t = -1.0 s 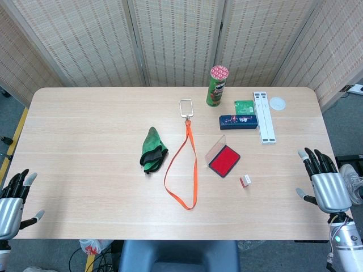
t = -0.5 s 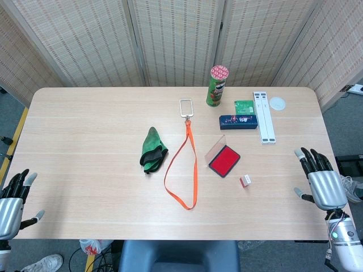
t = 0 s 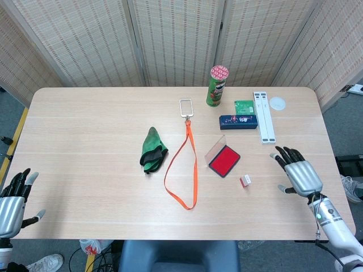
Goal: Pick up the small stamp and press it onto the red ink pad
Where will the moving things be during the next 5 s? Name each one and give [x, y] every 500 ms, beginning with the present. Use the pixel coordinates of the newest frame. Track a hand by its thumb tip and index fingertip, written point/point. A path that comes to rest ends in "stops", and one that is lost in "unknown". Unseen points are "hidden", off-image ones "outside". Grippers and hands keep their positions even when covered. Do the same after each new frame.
small white and red stamp: [246, 181] [246, 181] [246, 181] [246, 181] [244, 177] [240, 168] [232, 160] [228, 160] [229, 161] [230, 162] [231, 169]
right robot hand: [279, 186]/[271, 155] [254, 185]/[244, 165] [251, 185]/[242, 168] [249, 186]/[243, 173] [248, 182]/[243, 169] [244, 173]/[239, 162] [235, 165]/[231, 154] [231, 165]/[227, 154] [231, 166]/[227, 155] [232, 167]/[228, 157] [235, 174]/[230, 163]

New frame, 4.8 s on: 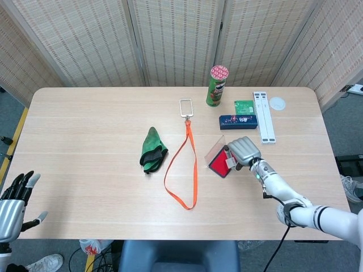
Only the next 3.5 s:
small white and red stamp: [231, 163] [232, 177] [230, 181] stops
left robot hand: [47, 212]/[40, 175] [47, 212]/[39, 175] [46, 212]/[38, 175] [46, 212]/[37, 175] [46, 212]/[38, 175] [46, 212]/[38, 175] [44, 211]/[35, 174] [43, 210]/[32, 173]
right robot hand: [234, 168]/[229, 158] [236, 182]/[230, 172] [234, 186]/[228, 176] [232, 189]/[226, 179] [233, 189]/[226, 178] [234, 188]/[222, 171] [251, 182]/[240, 155] [268, 177]/[259, 141]

